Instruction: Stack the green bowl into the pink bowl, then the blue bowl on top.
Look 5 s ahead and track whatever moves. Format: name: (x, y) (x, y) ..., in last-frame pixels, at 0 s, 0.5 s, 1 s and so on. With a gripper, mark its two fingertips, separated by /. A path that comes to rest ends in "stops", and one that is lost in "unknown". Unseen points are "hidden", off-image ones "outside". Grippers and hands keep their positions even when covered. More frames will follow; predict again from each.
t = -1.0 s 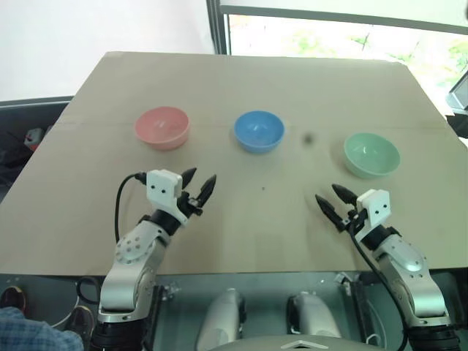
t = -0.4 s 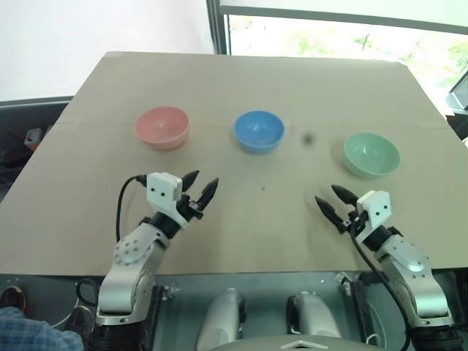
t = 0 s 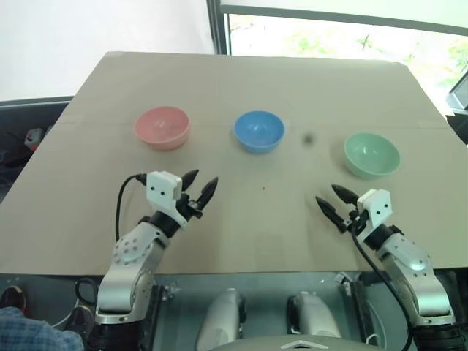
pink bowl: (162, 128) (162, 128) (162, 128) (191, 131) (224, 136) (251, 160) (250, 186) stops
left gripper: (199, 169)/(218, 176) (182, 148)/(203, 155) (167, 137)/(183, 142) (195, 145)/(206, 151) (229, 156)/(236, 162) (254, 181)/(257, 192) (258, 190)/(254, 215) (252, 150)/(260, 184) (214, 148)/(224, 184) (170, 138)/(181, 178) (148, 150)/(158, 187)
right gripper: (331, 184)/(316, 196) (331, 164)/(317, 180) (322, 151)/(308, 169) (321, 149)/(305, 167) (321, 148)/(305, 166) (319, 146)/(303, 164) (321, 146)/(305, 164) (335, 149)/(318, 162) (351, 151)/(335, 162) (359, 159)/(346, 170) (361, 162)/(350, 170)

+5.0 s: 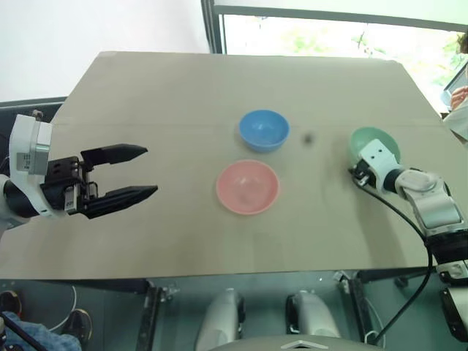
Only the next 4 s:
pink bowl: (248, 187) (246, 187) (245, 187) (244, 187) (239, 188) stops
green bowl: (374, 150) (294, 145) (243, 179) (243, 185) (239, 188) stops
blue bowl: (264, 130) (262, 130) (262, 130) (260, 130) (255, 130) (255, 129) (257, 142) (248, 163) (239, 184)
left gripper: (148, 150)/(158, 187) (118, 145)/(132, 178) (101, 151)/(115, 184) (99, 152)/(113, 184) (96, 150)/(113, 181) (92, 146)/(113, 176) (103, 137)/(122, 169) (117, 128)/(135, 160) (131, 119)/(148, 151)
right gripper: (361, 162)/(350, 170) (291, 162)/(282, 178) (227, 168)/(224, 201) (250, 125)/(241, 159) (258, 133)/(249, 151) (253, 143)/(249, 152) (249, 148)/(247, 162) (239, 156)/(240, 177) (229, 163)/(233, 192)

